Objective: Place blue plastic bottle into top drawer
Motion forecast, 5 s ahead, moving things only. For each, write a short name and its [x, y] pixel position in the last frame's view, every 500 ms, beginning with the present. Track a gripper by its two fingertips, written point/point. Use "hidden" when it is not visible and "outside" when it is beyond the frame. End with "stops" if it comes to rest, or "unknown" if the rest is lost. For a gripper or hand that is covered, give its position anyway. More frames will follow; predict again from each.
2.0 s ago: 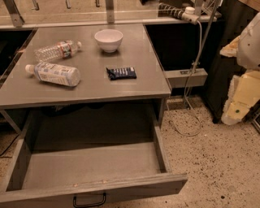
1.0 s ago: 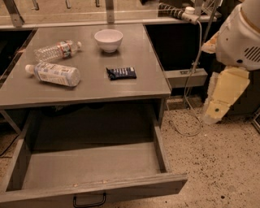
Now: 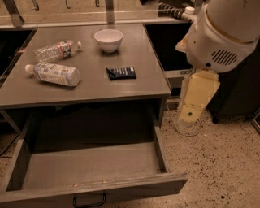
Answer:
robot gripper: [184, 124]/[178, 48] [160, 122]/[158, 48] [147, 118]/[148, 48] [125, 112]/[131, 46] [111, 100]/[118, 39] [100, 92]/[107, 34] [83, 87]/[90, 34] [80, 87]/[86, 36] [71, 92]/[77, 42] [65, 92]/[70, 44] [61, 83]/[68, 38]

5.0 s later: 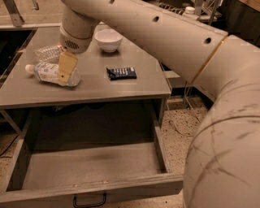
robot gripper: [61, 83]/[68, 38] [54, 89]/[61, 44] [44, 92]/[51, 47] [41, 88]/[47, 43] [43, 82]/[49, 40] [47, 86]/[53, 46] [51, 89]/[57, 51] [53, 91]/[60, 56] [56, 88]/[61, 62] [59, 84]/[62, 67] [60, 84]/[63, 67]

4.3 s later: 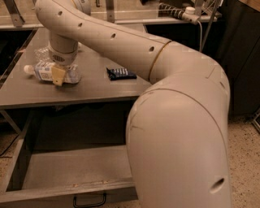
blue-labelled plastic bottle: [54, 72] [56, 72] [57, 72] [60, 74] [66, 80] [72, 88] [78, 107] [82, 123] [85, 134] [85, 145] [81, 150]
robot gripper: [58, 84]/[61, 67] [60, 84]/[63, 67] [61, 84]/[64, 67] [64, 86]/[68, 69] [69, 93]/[74, 75] [74, 102]/[80, 84] [79, 123]/[86, 104] [81, 139]/[90, 121] [84, 149]/[93, 132] [83, 160]/[93, 144] [79, 165]/[89, 150]

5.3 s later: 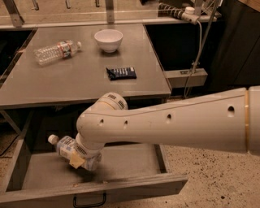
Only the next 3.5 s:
blue-labelled plastic bottle: [76, 153] [70, 156] [66, 159] [66, 160] [72, 158] [72, 158] [74, 157] [75, 156]
robot gripper: [75, 167]/[84, 152] [68, 170]/[77, 156] [64, 173]/[73, 159] [64, 174]/[73, 160] [71, 171]/[80, 157] [71, 171]/[80, 157] [71, 170]/[81, 156] [71, 170]/[82, 154]

